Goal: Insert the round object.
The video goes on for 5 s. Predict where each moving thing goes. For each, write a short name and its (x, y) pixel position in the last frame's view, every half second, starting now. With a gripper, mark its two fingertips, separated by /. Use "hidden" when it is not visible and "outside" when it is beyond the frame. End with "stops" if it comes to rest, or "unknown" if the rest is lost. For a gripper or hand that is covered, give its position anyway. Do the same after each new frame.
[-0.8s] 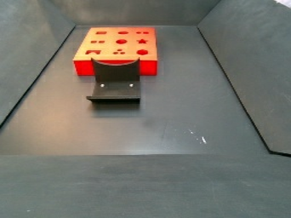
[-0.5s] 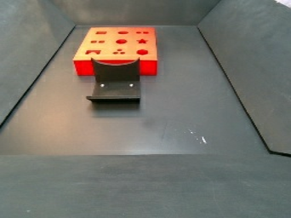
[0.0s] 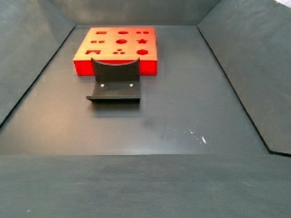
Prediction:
green cylinder peg: hidden (133, 1) (126, 6) (118, 9) (115, 11) (116, 14) (120, 16) (121, 22) (122, 24) (119, 27) (122, 31)
robot gripper: outside outside (115, 2)/(129, 2) (111, 2)/(125, 3) (108, 4)/(122, 5) (109, 8)/(123, 9) (113, 11)/(127, 12) (114, 17)/(128, 18) (114, 19)/(129, 20) (111, 22)/(126, 22) (114, 26)/(128, 27)

